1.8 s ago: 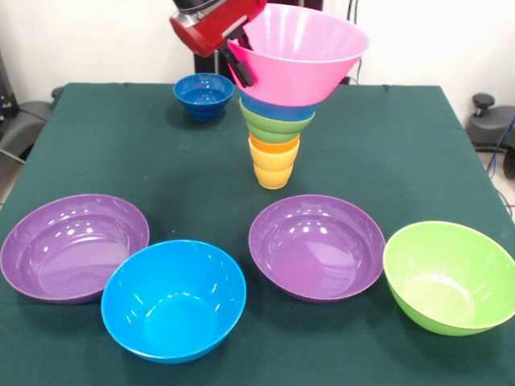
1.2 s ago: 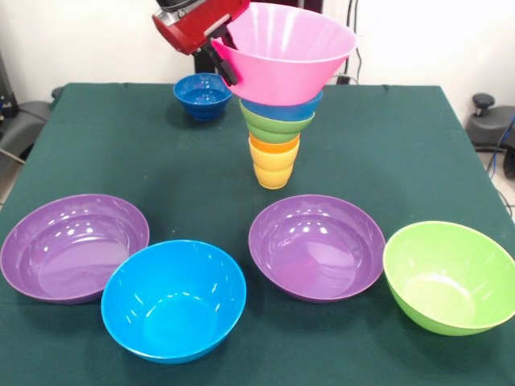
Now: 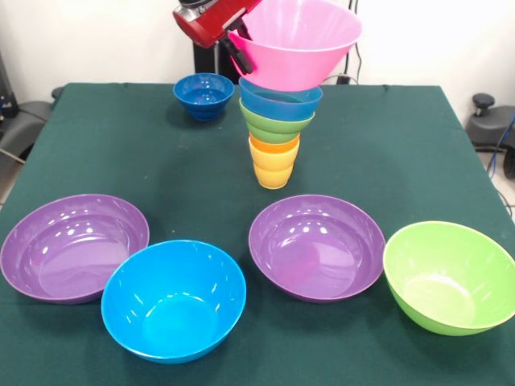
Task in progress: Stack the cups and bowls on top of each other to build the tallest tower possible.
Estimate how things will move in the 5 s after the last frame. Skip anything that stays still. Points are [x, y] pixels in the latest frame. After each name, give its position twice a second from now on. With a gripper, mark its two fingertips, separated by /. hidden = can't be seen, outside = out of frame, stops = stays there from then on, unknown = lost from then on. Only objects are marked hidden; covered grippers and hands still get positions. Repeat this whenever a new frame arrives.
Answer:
large pink bowl: [294, 41] [299, 41] [299, 42] [299, 43] [303, 46] [305, 47] [306, 47] [308, 51] [310, 54] [306, 56] [300, 56]
gripper: [257, 66]/[257, 66] [264, 67]/[264, 67] [264, 68]/[264, 68] [263, 69]/[263, 69] [268, 75]/[268, 75] [270, 76]/[270, 76] [270, 77]/[270, 77] [269, 82]/[269, 82] [269, 86]/[269, 86] [268, 86]/[268, 86] [261, 83]/[261, 83]

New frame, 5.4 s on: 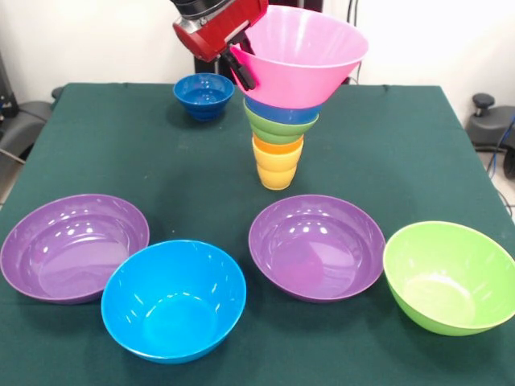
large pink bowl: [298, 55] [297, 55] [295, 51] [297, 45] [300, 46] [303, 49] [305, 49] [305, 48] [304, 49] [307, 49] [308, 50]
gripper: [259, 82]/[259, 82] [260, 82]/[260, 82] [257, 78]/[257, 78] [261, 71]/[261, 71] [265, 71]/[265, 71] [266, 74]/[266, 74] [268, 75]/[268, 75] [265, 78]/[265, 78] [260, 80]/[260, 80] [264, 80]/[264, 80] [268, 79]/[268, 79]

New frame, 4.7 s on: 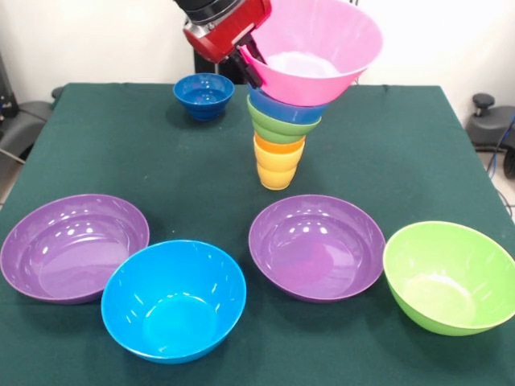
large pink bowl: [310, 49] [307, 50] [299, 49] [298, 49] [303, 49] [308, 50] [309, 53] [310, 58] stops
gripper: [266, 80]/[266, 80] [266, 77]/[266, 77] [260, 73]/[260, 73] [260, 73]/[260, 73] [266, 73]/[266, 73] [275, 73]/[275, 73] [274, 76]/[274, 76] [276, 81]/[276, 81] stops

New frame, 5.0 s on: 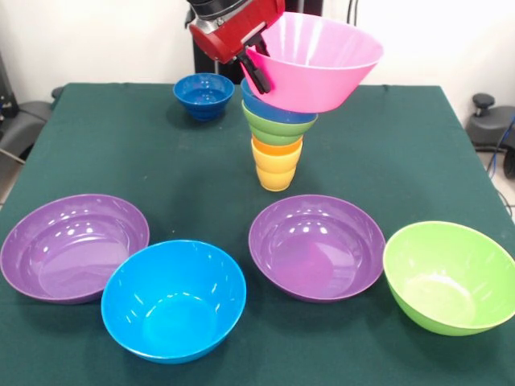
large pink bowl: [310, 61] [310, 61] [310, 61] [309, 61] [309, 61] [309, 61] [305, 60] [301, 59] [295, 58] [288, 57] [291, 52]
gripper: [275, 85]/[275, 85] [275, 85]/[275, 85] [275, 85]/[275, 85] [274, 85]/[274, 85] [274, 85]/[274, 85] [272, 85]/[272, 85] [270, 84]/[270, 84] [266, 82]/[266, 82] [259, 82]/[259, 82] [247, 81]/[247, 81] [252, 77]/[252, 77]

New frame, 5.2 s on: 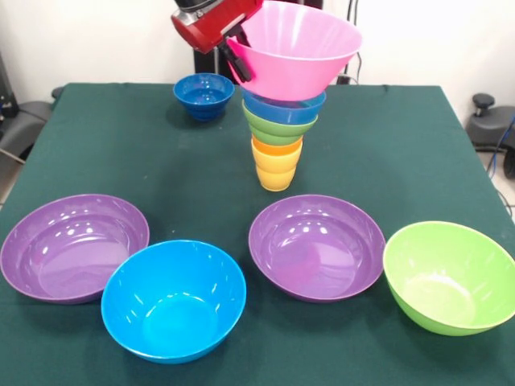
large pink bowl: [293, 50] [295, 47] [295, 47] [295, 47] [295, 47] [295, 47] [294, 47] [293, 53] [293, 55] [287, 56] [268, 59]
gripper: [256, 74]/[256, 74] [258, 71]/[258, 71] [259, 71]/[259, 71] [259, 71]/[259, 71] [259, 71]/[259, 71] [259, 71]/[259, 71] [258, 69]/[258, 69] [272, 57]/[249, 77] [276, 56]/[253, 76] [282, 62]/[259, 81] [291, 62]/[267, 82]

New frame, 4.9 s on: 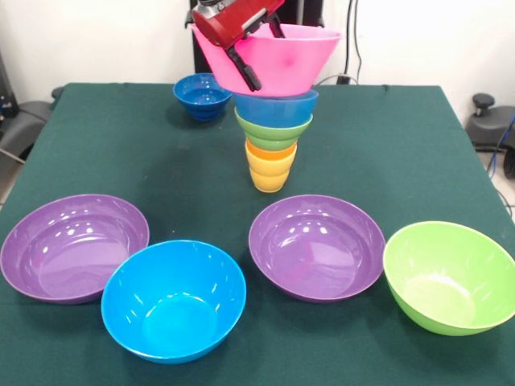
large pink bowl: [266, 59] [289, 58] [336, 54] [349, 53] [336, 54] [326, 60] [329, 66] [319, 68] [313, 65] [297, 60] [286, 58]
gripper: [289, 63]/[265, 83] [294, 64]/[278, 78] [297, 72]/[297, 72] [305, 72]/[305, 72] [305, 73]/[305, 73] [301, 76]/[301, 76] [295, 82]/[295, 82] [287, 84]/[287, 84] [282, 82]/[282, 82] [265, 77]/[265, 77] [244, 78]/[244, 78]

